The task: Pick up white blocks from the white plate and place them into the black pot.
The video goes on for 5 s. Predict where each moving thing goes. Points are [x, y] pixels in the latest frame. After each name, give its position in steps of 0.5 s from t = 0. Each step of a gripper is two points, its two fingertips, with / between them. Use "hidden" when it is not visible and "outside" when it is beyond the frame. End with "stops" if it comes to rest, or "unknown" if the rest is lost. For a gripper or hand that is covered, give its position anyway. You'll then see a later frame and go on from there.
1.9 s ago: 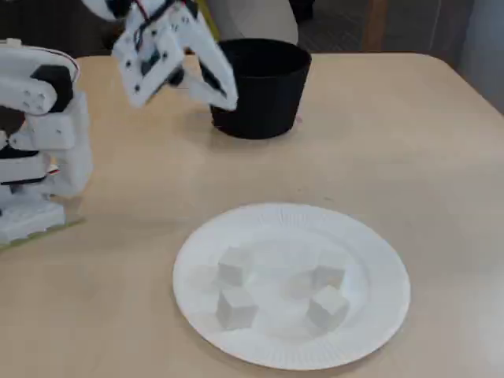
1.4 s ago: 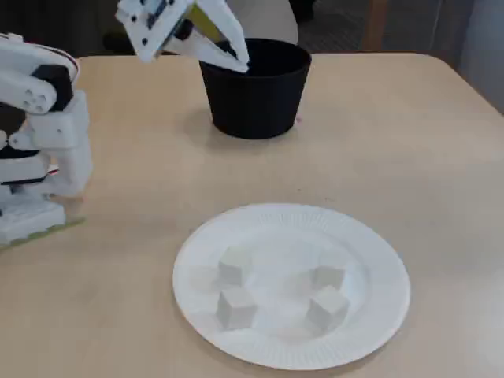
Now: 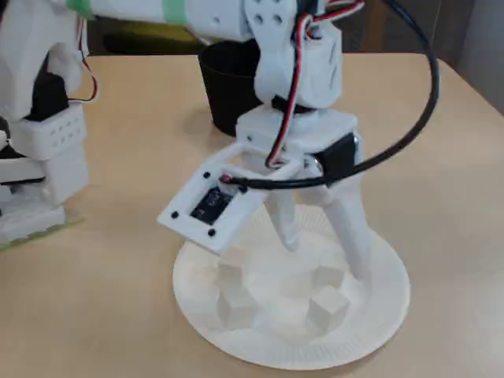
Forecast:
white block: [328, 308] [328, 308] [340, 303] [358, 295] hidden [250, 20] hidden hidden hidden hidden hidden
gripper: [296, 251]/[357, 279] [304, 284]/[359, 313] [319, 309]/[341, 323] [423, 206]/[447, 205] outside [243, 27]/[254, 20] [253, 32]/[275, 18] [302, 97]/[302, 97] [277, 204]/[277, 204] [213, 238]/[213, 239] [209, 252]/[258, 303]

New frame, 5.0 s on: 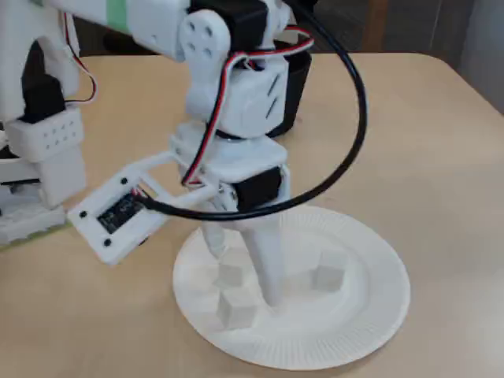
white block: [236, 308] [236, 308] [315, 227] [363, 179] hidden hidden hidden hidden hidden hidden hidden
gripper: [209, 252]/[258, 303] [207, 281]/[249, 329] [224, 306]/[235, 320] [368, 65]/[385, 55] [276, 31]/[287, 21] [270, 29]/[298, 3] [273, 73]/[273, 73] [196, 184]/[196, 184] [166, 244]/[215, 256] [201, 248]/[266, 267] [220, 267]/[276, 290]

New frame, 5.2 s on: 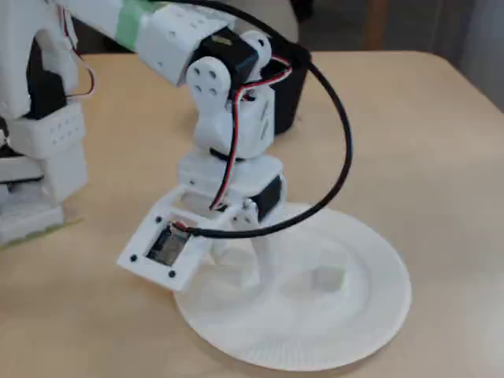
gripper: [228, 272]/[265, 287] [307, 227]/[325, 227] outside [262, 28]/[271, 17] [256, 50]/[265, 42] [262, 133]/[262, 133] [303, 225]/[318, 222] [311, 257]/[374, 258] [309, 273]/[362, 285] [331, 271]/[351, 274] [421, 10]/outside

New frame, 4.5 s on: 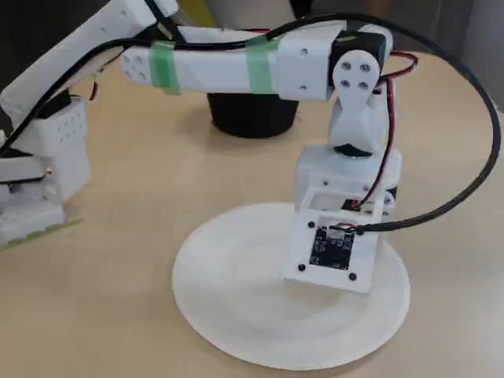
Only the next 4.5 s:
gripper: [331, 271]/[351, 274] [421, 10]/outside [288, 35]/[299, 28] [258, 53]/[279, 41] [269, 4]/[269, 3] outside outside [228, 133]/[228, 133] [214, 172]/[214, 172] [214, 172]/[214, 172]

